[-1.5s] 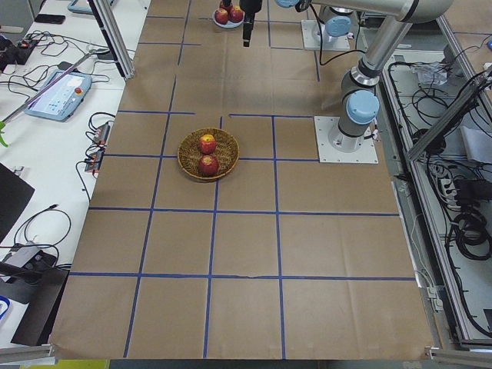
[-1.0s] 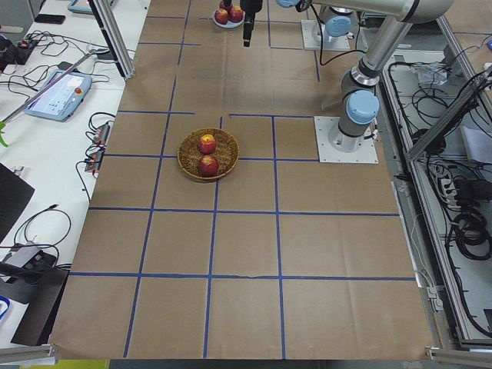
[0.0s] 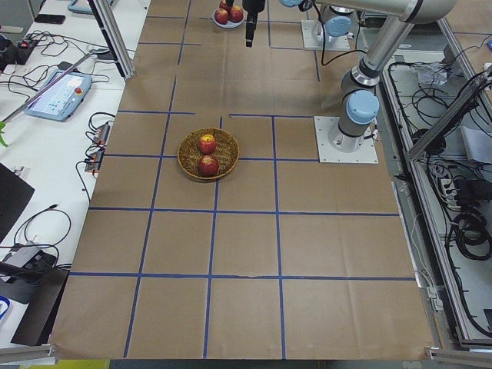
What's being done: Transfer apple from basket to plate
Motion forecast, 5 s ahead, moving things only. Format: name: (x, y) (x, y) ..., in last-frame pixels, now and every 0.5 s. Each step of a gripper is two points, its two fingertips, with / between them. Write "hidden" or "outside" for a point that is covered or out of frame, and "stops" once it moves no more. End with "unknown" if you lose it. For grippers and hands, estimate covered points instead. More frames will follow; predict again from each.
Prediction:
red and yellow apple: (207, 144) (207, 144) (207, 144) (207, 144) (207, 144) (207, 144) (207, 144) (207, 144) (207, 138) (210, 113) (213, 93)
robot's left gripper: (249, 47)/(251, 33) (247, 58)/(250, 43) (235, 94)/(241, 79) (217, 119)/(228, 105) (209, 139)/(222, 126) (205, 147)/(218, 135) (203, 149)/(217, 137) (202, 153)/(215, 140) (203, 151)/(213, 142) (202, 130)/(209, 123) (215, 96)/(219, 88)

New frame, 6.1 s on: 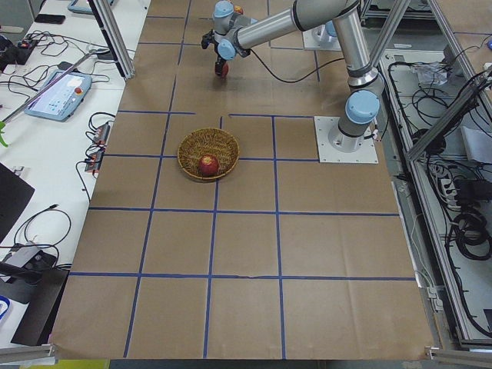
robot's left gripper: (220, 76)/(223, 70) (221, 77)/(224, 71) (221, 78)/(224, 70) (220, 72)/(225, 62) (225, 54)/(229, 42) (238, 50)/(242, 37) (242, 51)/(246, 38) (241, 53)/(245, 40) stops
robot's right gripper: outside outside outside outside outside outside (231, 14)/(232, 3) (220, 47)/(223, 36) (218, 69)/(221, 58) (223, 77)/(225, 65) (224, 77)/(225, 68)

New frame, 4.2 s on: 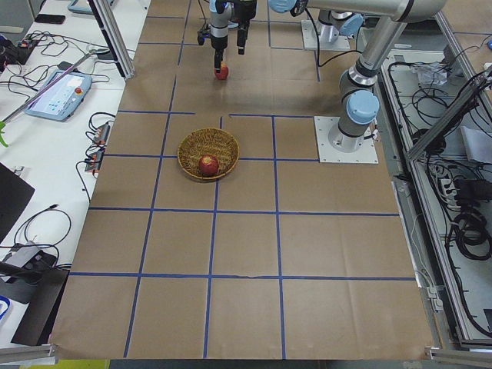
red and yellow apple: (221, 72) (219, 67) (217, 63) (215, 60) hidden hidden hidden hidden hidden hidden hidden
robot's right gripper: (219, 72)/(222, 61) (224, 77)/(226, 66) (223, 76)/(224, 68) (218, 62)/(220, 55) (223, 24)/(224, 17) outside outside (229, 3)/outside (229, 5)/outside (228, 1)/outside outside

